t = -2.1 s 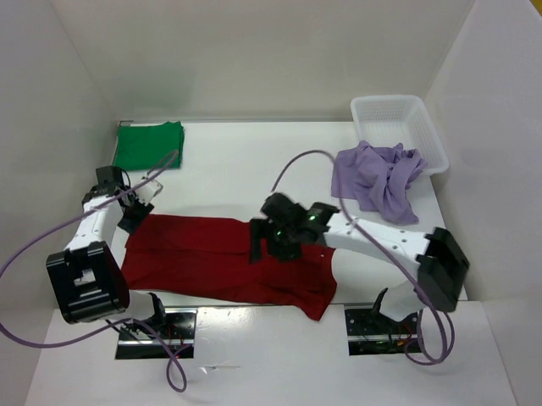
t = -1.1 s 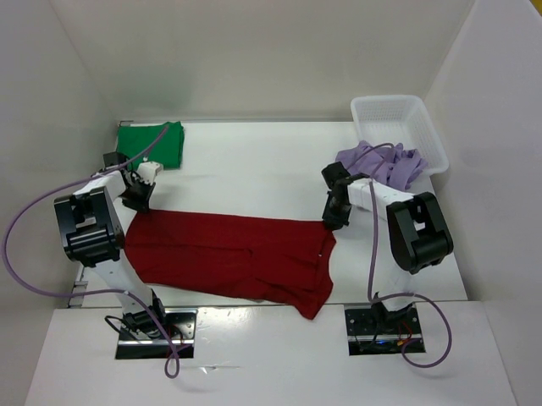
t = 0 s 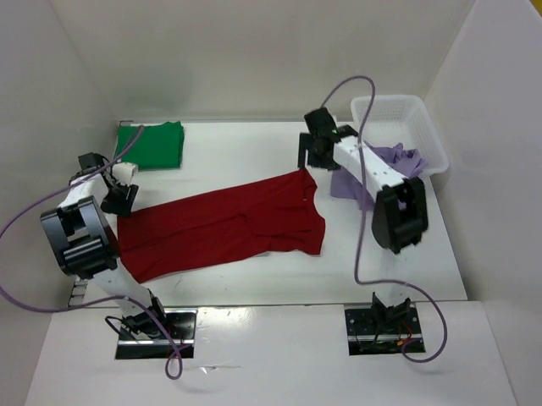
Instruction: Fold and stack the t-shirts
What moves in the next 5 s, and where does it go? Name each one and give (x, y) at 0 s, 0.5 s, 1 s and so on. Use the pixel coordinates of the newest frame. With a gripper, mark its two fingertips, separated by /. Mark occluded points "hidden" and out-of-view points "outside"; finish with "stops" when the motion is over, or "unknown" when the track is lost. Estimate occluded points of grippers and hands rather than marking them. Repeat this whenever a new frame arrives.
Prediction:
red t-shirt: (225, 224) (225, 224) (227, 226) (228, 227) (227, 227) (225, 225) (222, 214) (218, 202) stops
robot's left gripper: (112, 212)/(129, 216) (112, 248)/(130, 254) (128, 272)/(128, 272) (127, 272)/(127, 272) (111, 255)/(123, 260) (116, 215)/(132, 220) (118, 222)/(121, 223) (129, 244)/(137, 250) (149, 251)/(158, 258) (147, 246)/(159, 254) (149, 245)/(160, 254)
robot's right gripper: (304, 168)/(327, 169) (316, 242)/(336, 249) (311, 247)/(318, 249) (321, 233)/(335, 239) (318, 226)/(336, 235) (312, 238)/(329, 248) (312, 232)/(312, 232) (303, 158)/(303, 158) (301, 143)/(324, 145) (266, 203)/(296, 201) (216, 279)/(235, 275)

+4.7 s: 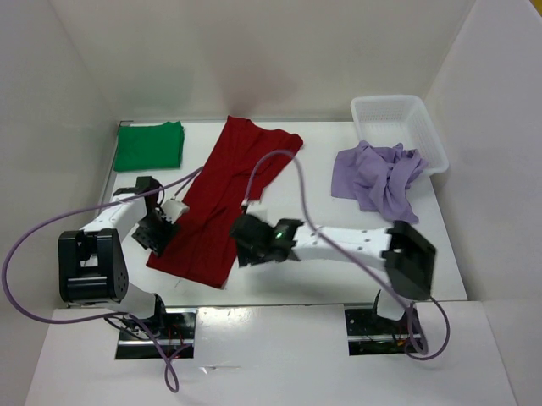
red t-shirt: (221, 201) (221, 201) (222, 202) (245, 215) (248, 217) stops
robot's left gripper: (148, 248)/(160, 256) (149, 246)/(161, 255) (148, 242)/(162, 251) (159, 223)/(173, 236) (179, 208)/(185, 235) (203, 261)/(187, 279) (226, 285)/(205, 289) (220, 298)/(201, 298) (218, 301)/(213, 301) (221, 299)/(221, 299) (226, 296)/(226, 296)
robot's right gripper: (241, 258)/(257, 255) (210, 283)/(230, 279) (223, 283)/(223, 283) (284, 299)/(285, 299) (290, 287)/(307, 291) (288, 282)/(306, 286) (289, 278)/(307, 281) (283, 274)/(301, 276) (282, 274)/(300, 276) (281, 293)/(296, 293) (291, 297)/(291, 297)

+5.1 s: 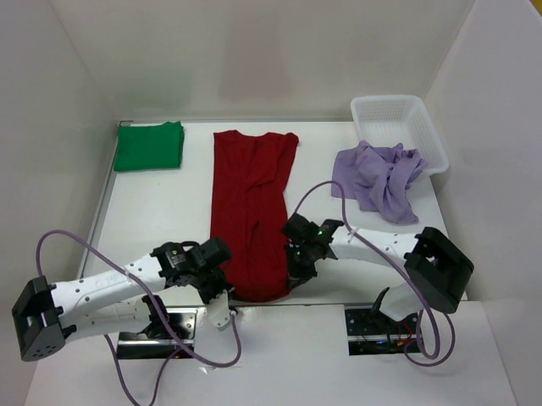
red t-shirt: (252, 214) (252, 189) (252, 185) (252, 182) (251, 180) (250, 179) (250, 179) (250, 179) (253, 182) (255, 184) (256, 185)
robot's left gripper: (225, 287)/(225, 287) (222, 210)/(222, 210) (222, 185)/(222, 185) (224, 178)/(224, 178) (222, 177)/(222, 177) (202, 155)/(211, 169) (197, 210)/(206, 222) (203, 214)/(214, 225) (206, 223)/(206, 223) (206, 232)/(210, 237) (197, 229)/(202, 241)
robot's right gripper: (288, 287)/(288, 287) (288, 220)/(288, 220) (284, 194)/(284, 194) (282, 183)/(282, 183) (278, 164)/(287, 166) (290, 170)/(298, 171) (279, 228)/(293, 230) (282, 222)/(286, 223) (294, 226)/(294, 226) (296, 235)/(305, 237) (296, 236)/(308, 239)

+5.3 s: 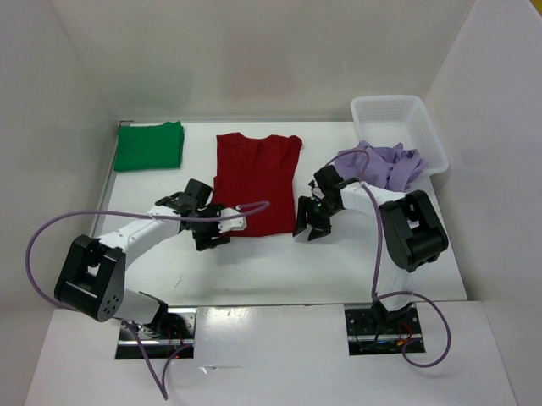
red t-shirt: (256, 185) (256, 185) (256, 185) (256, 199) (259, 220) (266, 247) (270, 246) (272, 238) (271, 235) (270, 234) (260, 227)
robot's left gripper: (213, 227)/(215, 247) (219, 222)/(218, 241) (218, 230)/(218, 230) (217, 235)/(217, 235) (208, 254)/(208, 254) (216, 239)/(216, 239) (243, 208)/(243, 208) (247, 196)/(247, 196) (241, 195)/(244, 199) (227, 187)/(242, 204) (230, 207)/(233, 210)
robot's right gripper: (294, 235)/(307, 238) (289, 230)/(303, 234) (287, 230)/(294, 232) (291, 238)/(291, 238) (285, 272)/(285, 272) (293, 288)/(293, 288) (312, 257)/(312, 257) (321, 237)/(321, 237) (318, 218)/(326, 224) (294, 223)/(294, 223) (305, 235)/(305, 235)

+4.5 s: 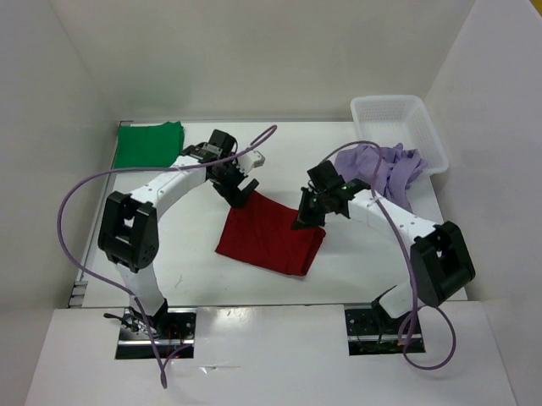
red t-shirt: (270, 234) (260, 227) (258, 225) (258, 225) (247, 203) (231, 173) (208, 150) (164, 143) (152, 148) stops
robot's left gripper: (229, 189)/(244, 206) (228, 207)/(231, 209) (209, 200)/(224, 208) (215, 220)/(230, 224) (234, 228)/(234, 228) (219, 181)/(219, 181) (196, 126)/(196, 126) (137, 127)/(137, 127) (122, 142)/(122, 142) (91, 148)/(103, 150) (113, 140)/(130, 145)
robot's right gripper: (293, 226)/(293, 226) (305, 235)/(305, 235) (291, 210)/(309, 215) (287, 234)/(309, 242) (285, 232)/(306, 240) (305, 215)/(326, 224) (312, 215)/(333, 224) (313, 217)/(334, 225) (313, 219)/(335, 228) (312, 219)/(334, 227) (319, 208)/(345, 217)

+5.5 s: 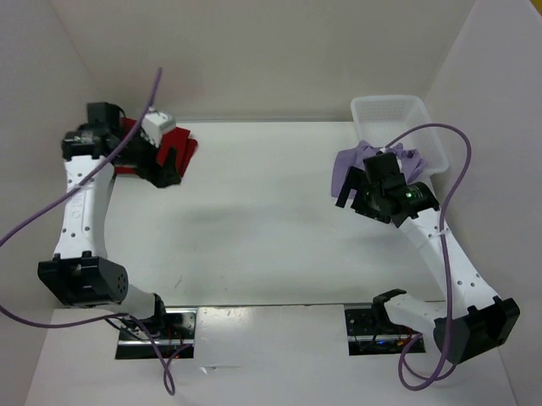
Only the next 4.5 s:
lavender t-shirt: (379, 178) (378, 178) (377, 178) (372, 174) (337, 155) (276, 227) (276, 227) (275, 228) (254, 258) (242, 276)
robot's left gripper: (161, 165)/(181, 180) (182, 196)/(201, 211) (185, 204)/(202, 218) (184, 202)/(202, 215) (172, 195)/(194, 207) (169, 188)/(192, 198) (167, 190)/(190, 201) (163, 191)/(187, 202) (160, 190)/(184, 201) (167, 184)/(190, 195)
robot's right gripper: (340, 203)/(368, 213) (362, 170)/(392, 181) (395, 171)/(412, 180) (403, 145)/(403, 145) (355, 102)/(355, 102) (292, 153)/(318, 154) (247, 280)/(267, 267) (269, 280)/(269, 280) (249, 204)/(249, 204) (331, 204)/(347, 210)

